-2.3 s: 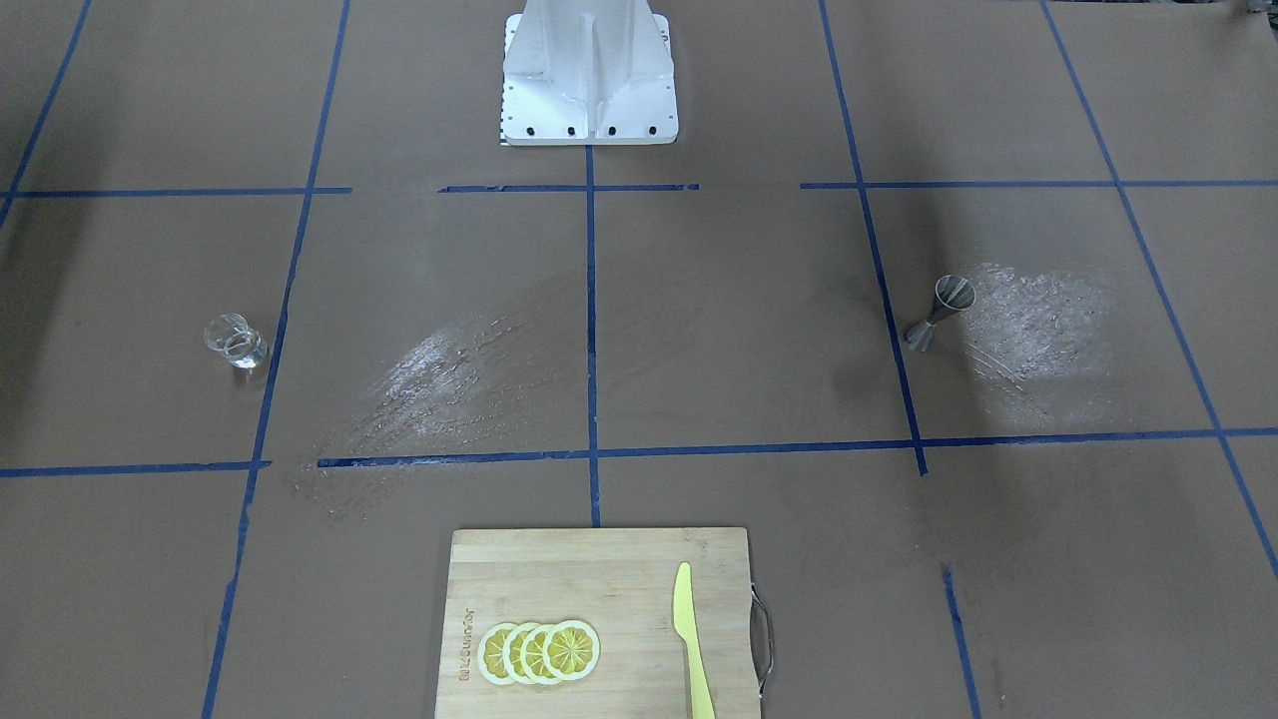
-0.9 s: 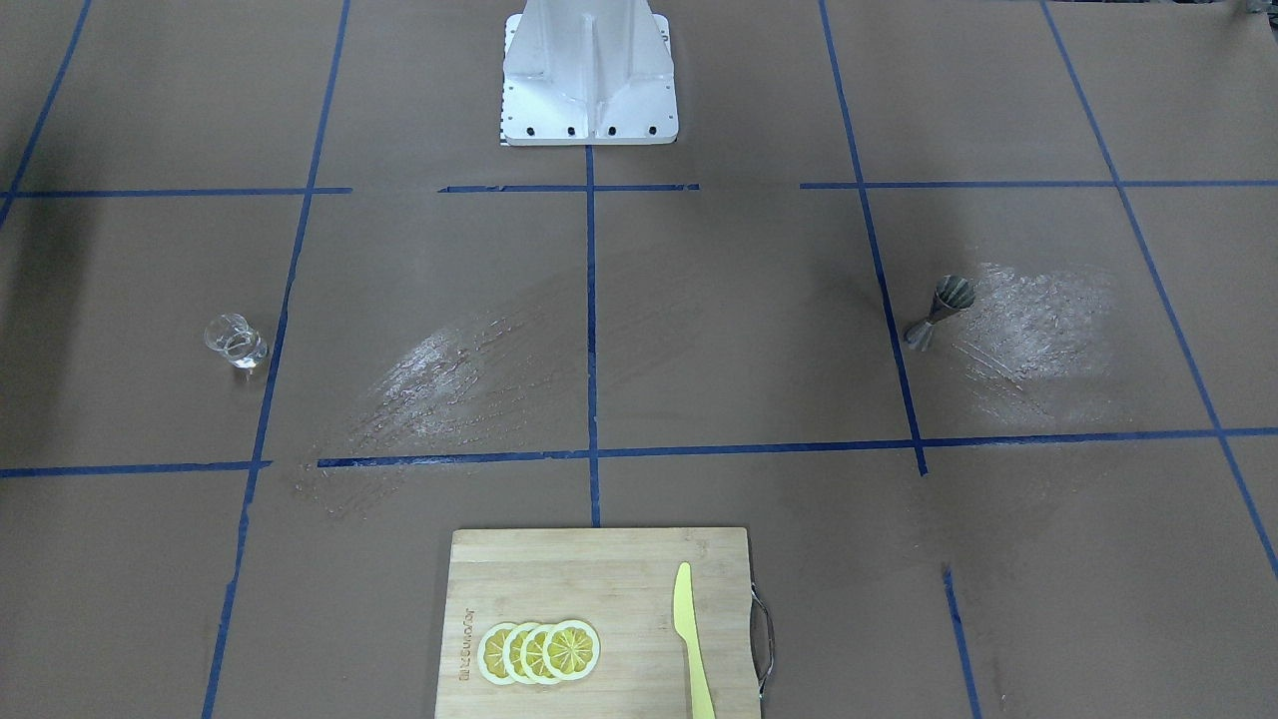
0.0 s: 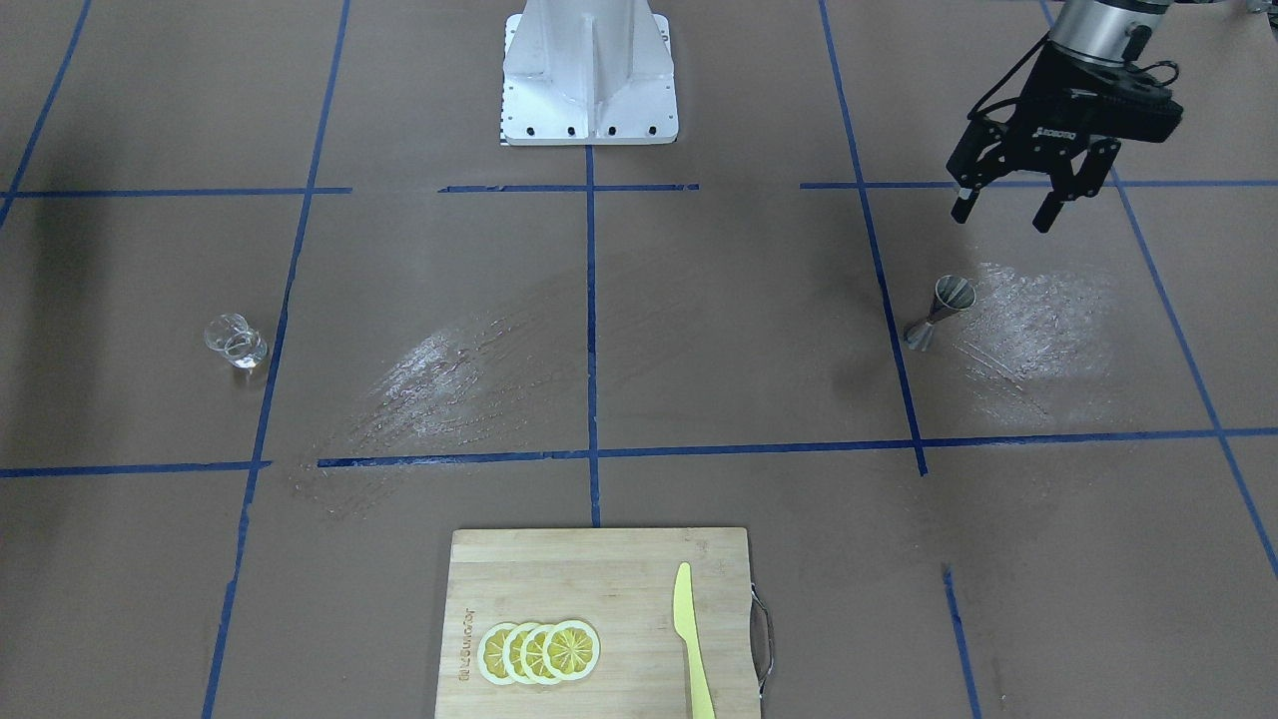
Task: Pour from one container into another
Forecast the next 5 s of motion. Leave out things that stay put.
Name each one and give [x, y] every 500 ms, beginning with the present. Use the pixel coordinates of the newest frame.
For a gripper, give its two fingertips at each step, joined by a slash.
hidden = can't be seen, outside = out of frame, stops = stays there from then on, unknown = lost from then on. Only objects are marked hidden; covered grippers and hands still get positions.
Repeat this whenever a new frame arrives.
robot's left gripper: [1037, 230]/[961, 221] [982, 228]/[915, 228] [970, 262]/[908, 268] [959, 291]/[896, 298] [965, 298]/[904, 307] [953, 307]/[897, 315] [953, 313]/[905, 321] [955, 315]/[908, 323] [952, 321]/[910, 327] [964, 328]/[921, 336] [954, 338]/[925, 344]
robot's right gripper: outside outside outside outside [26, 260]/outside [90, 253]/[2, 257] [119, 238]/[30, 242] [135, 211]/[51, 221] [177, 199]/[93, 211] [218, 201]/[137, 212] [236, 199]/[156, 210]

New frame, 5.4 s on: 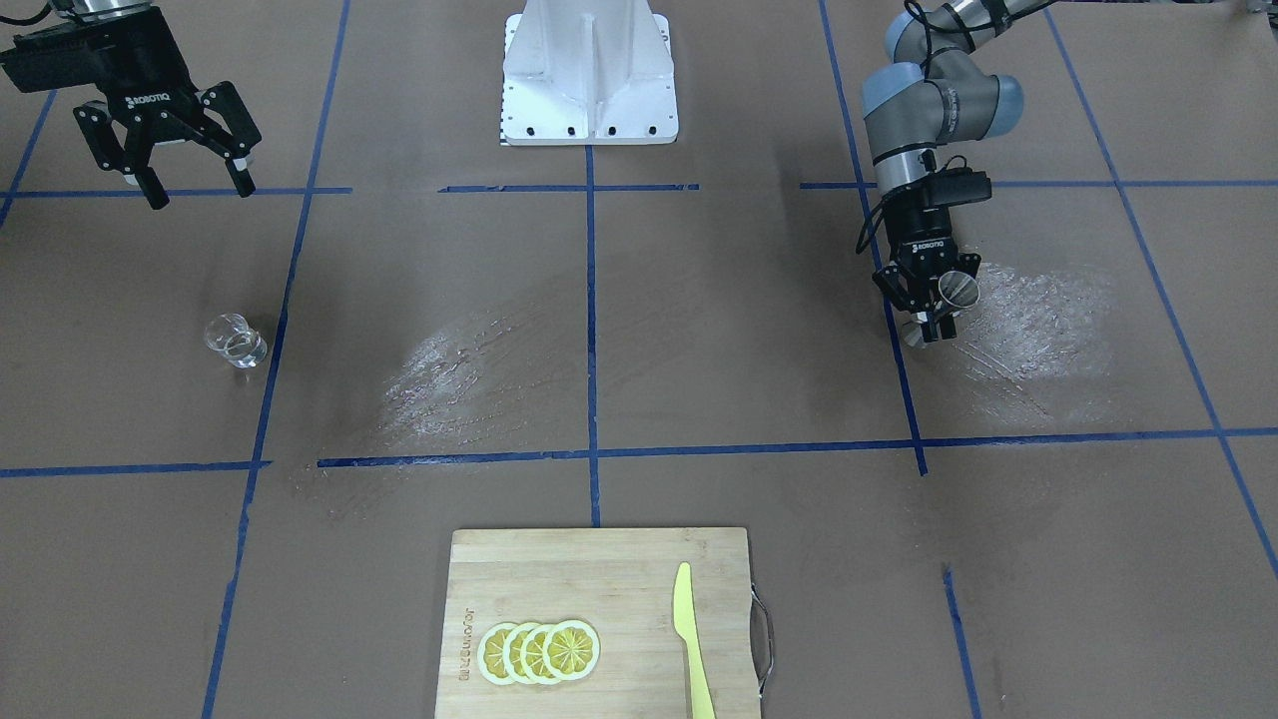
steel double-cone jigger: [943, 310] [942, 310] [941, 310] [940, 310] [938, 312] [935, 314] [932, 314] [929, 315] [925, 317] [875, 309] [772, 289]
robot's left gripper: [950, 340]/[935, 343] [976, 341]/[960, 343] [952, 344]/[935, 344] [940, 351]/[923, 351] [938, 353]/[920, 353] [933, 354]/[916, 353] [932, 354]/[915, 353] [933, 355]/[916, 355] [930, 356]/[913, 356] [903, 357]/[886, 356] [780, 350]/[762, 347]
robot's right gripper: [249, 201]/[170, 211] [278, 215]/[199, 222] [261, 268]/[184, 272] [255, 301]/[180, 304] [288, 337]/[217, 338] [281, 344]/[210, 344] [272, 350]/[202, 349] [267, 355]/[202, 354] [258, 360]/[218, 360] [242, 362]/[199, 365] [247, 353]/[200, 359]

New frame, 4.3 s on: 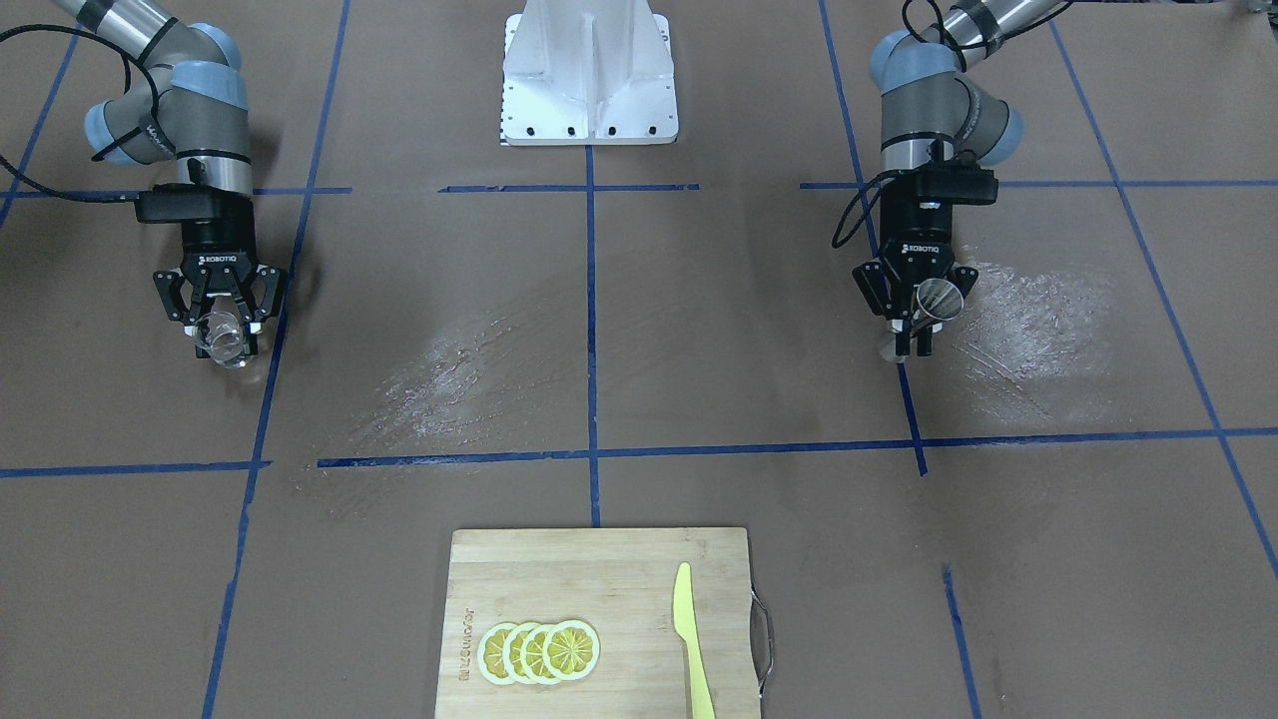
small clear glass beaker: [228, 337] [249, 338] [270, 339] [299, 331] [338, 312] [379, 293] [423, 275] [461, 259] [471, 259] [480, 258] [491, 256]
steel double-cone jigger: [923, 318] [820, 298] [717, 279] [641, 272] [601, 283] [567, 292] [565, 293] [562, 293] [557, 288] stops
robot's left gripper: [923, 357]/[906, 356] [839, 357]/[821, 354] [716, 336]/[699, 331] [624, 309]/[610, 300] [567, 318]/[556, 307] [560, 330]/[549, 320] [559, 331]/[548, 320] [557, 331]/[546, 321] [554, 329]/[543, 318] [544, 320]/[533, 309] [541, 318]/[530, 307]
robot's right gripper: [253, 359]/[212, 361] [238, 357]/[194, 362] [274, 354]/[228, 364] [336, 354]/[290, 372] [365, 335]/[320, 357] [430, 296]/[387, 318] [463, 281]/[425, 302] [481, 276]/[449, 295] [495, 274]/[466, 292] [497, 277]/[470, 294] [503, 277]/[479, 291]

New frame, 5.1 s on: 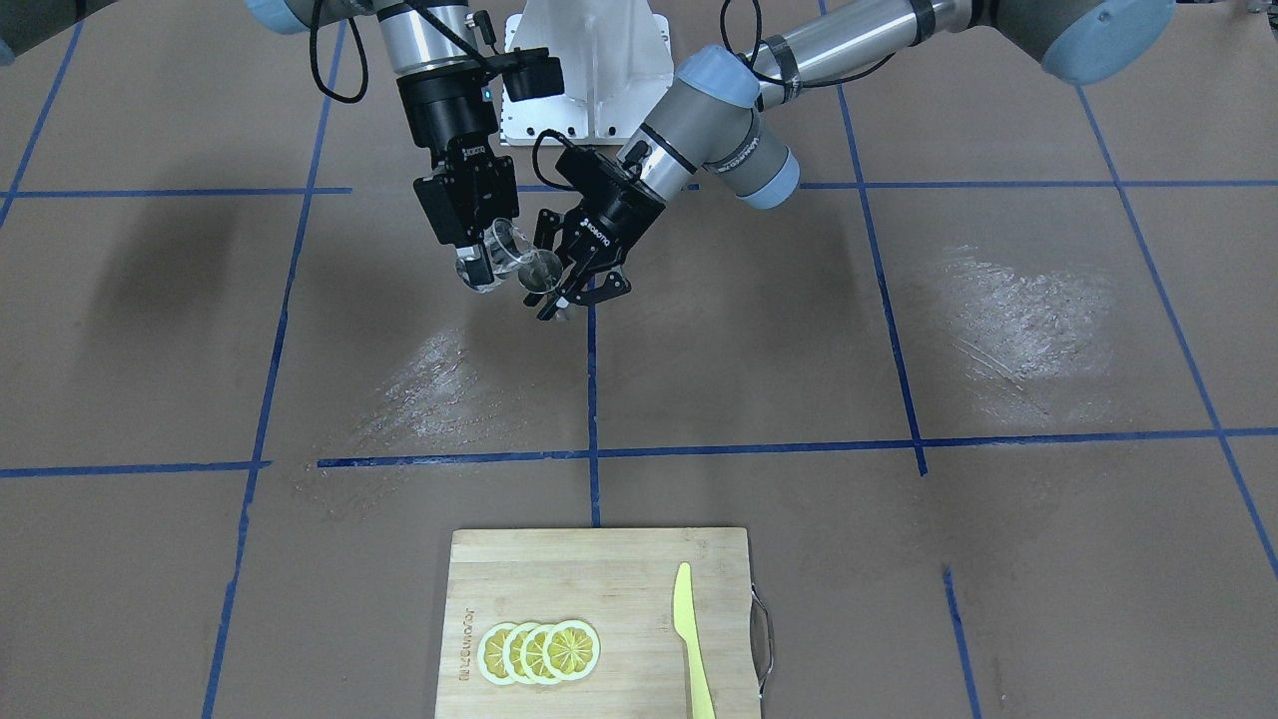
small clear glass beaker: [493, 256] [491, 257] [489, 258] [489, 259] [499, 252] [485, 241] [441, 227] [368, 229] [309, 242] [265, 259] [221, 276]
steel double-cone jigger: [549, 282] [549, 282] [549, 282] [549, 282] [549, 282] [554, 282] [564, 282] [593, 291] [686, 294] [816, 292] [947, 289]
robot's left gripper: [540, 318]/[529, 307] [539, 318]/[528, 306] [540, 318]/[529, 307] [540, 318]/[529, 307] [539, 317]/[528, 306] [537, 316]/[527, 305] [547, 316]/[536, 304] [584, 336]/[572, 325] [695, 361]/[680, 351] [858, 370]/[841, 363] [1000, 336]/[982, 334]
robot's right gripper: [506, 276]/[483, 290] [502, 277]/[482, 289] [491, 281]/[477, 290] [491, 280]/[479, 288] [503, 273]/[488, 282] [518, 264]/[493, 274] [487, 247]/[450, 256] [379, 260]/[323, 267] [326, 266]/[269, 271] [279, 284]/[227, 283] [249, 303]/[199, 299]

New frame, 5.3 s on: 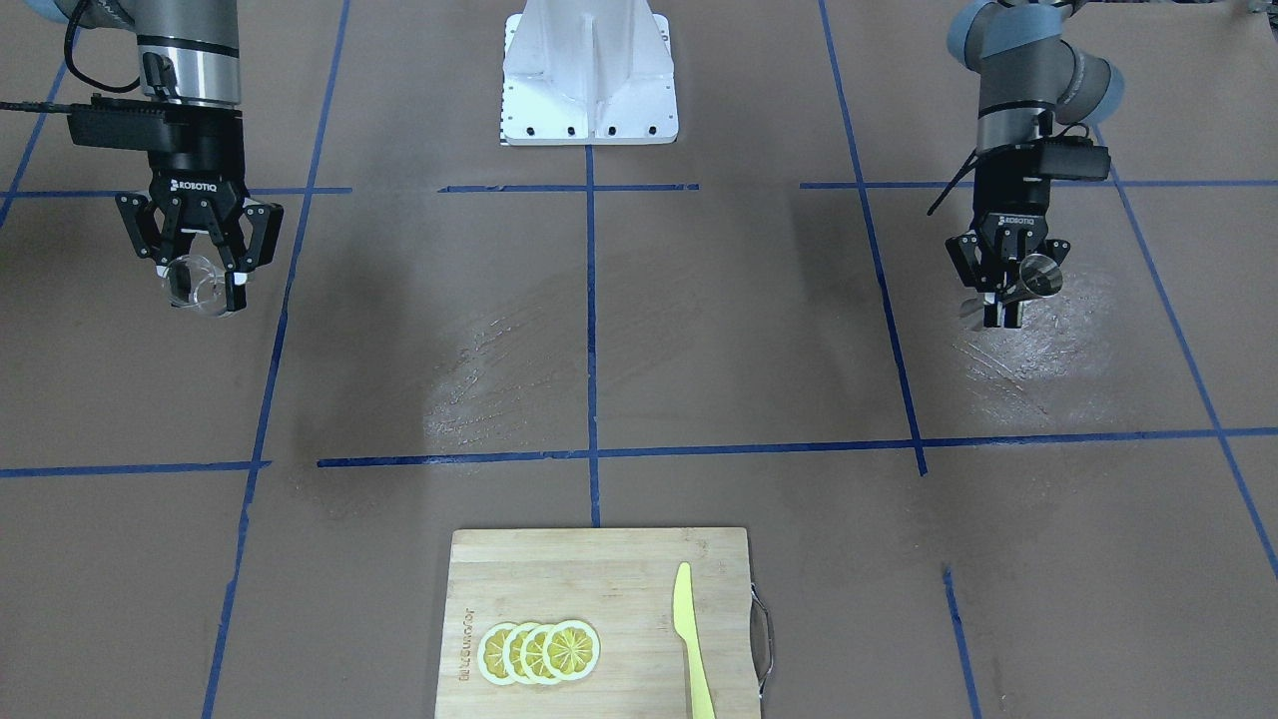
small clear glass beaker: [198, 286] [199, 287] [201, 289] [206, 290] [218, 290] [226, 289] [233, 289] [242, 294] [246, 299] [247, 306] [247, 312]
steel double-cone jigger: [1016, 288] [991, 291] [965, 294] [949, 297] stops
robot's left gripper: [1012, 330]/[996, 329] [994, 315]/[979, 316] [967, 328]/[952, 329] [953, 330]/[936, 332] [960, 327]/[924, 331] [966, 313]/[901, 317] [960, 297]/[893, 297] [958, 252]/[891, 243] [955, 204]/[886, 189] [954, 181]/[884, 164] [958, 178]/[887, 161]
robot's right gripper: [237, 313]/[189, 309] [210, 328]/[164, 325] [225, 323]/[180, 321] [240, 317]/[195, 316] [246, 317]/[201, 315] [253, 316]/[208, 314] [259, 315]/[215, 313] [263, 321]/[220, 318] [274, 322]/[235, 319] [269, 333]/[231, 329] [270, 337]/[233, 334]

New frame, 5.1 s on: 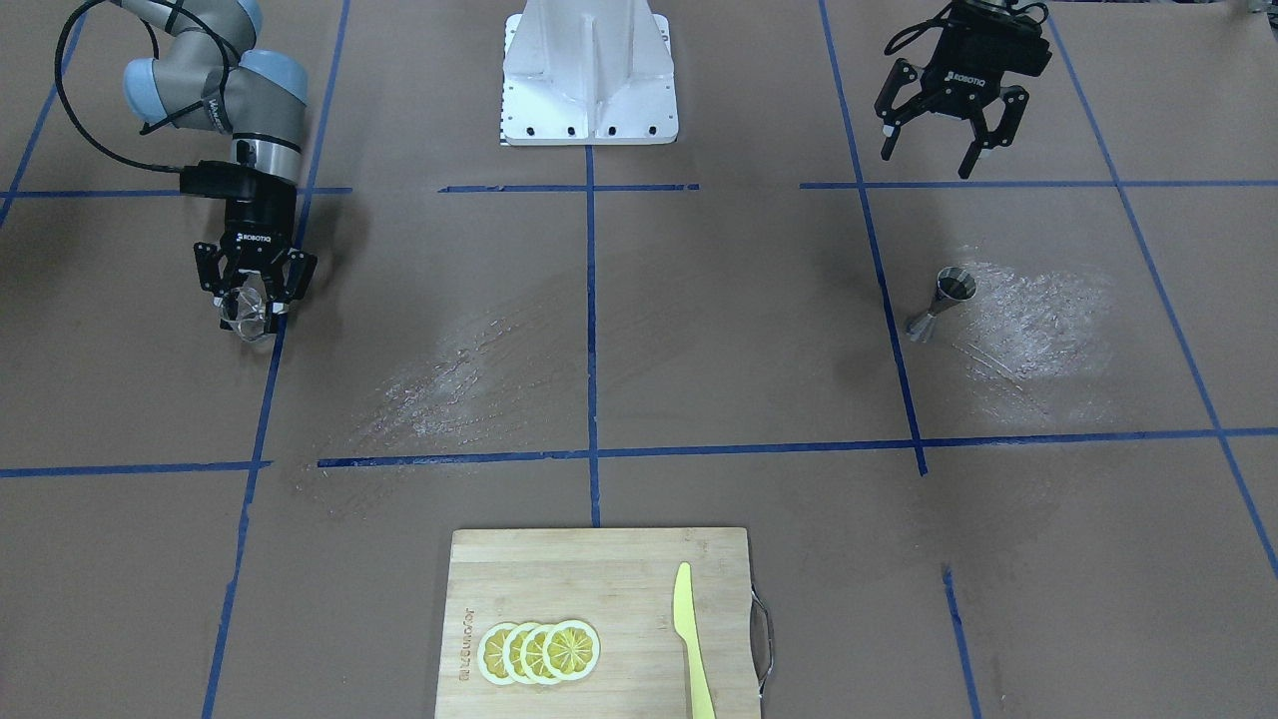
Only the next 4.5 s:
robot's left gripper: [959, 178]/[887, 161] [961, 179]/[889, 161] [957, 178]/[885, 161] [955, 177]/[883, 158] [959, 180]/[884, 160] [975, 168]/[892, 149] [1086, 193]/[987, 171] [1268, 261]/[1154, 229] outside outside
robot's right gripper: [270, 338]/[233, 334] [285, 333]/[229, 328] [290, 328]/[222, 322] [287, 294]/[216, 291] [274, 232]/[203, 230] [274, 161]/[198, 155] [246, 143]/[162, 137] [198, 168]/[99, 170] [26, 216]/outside outside

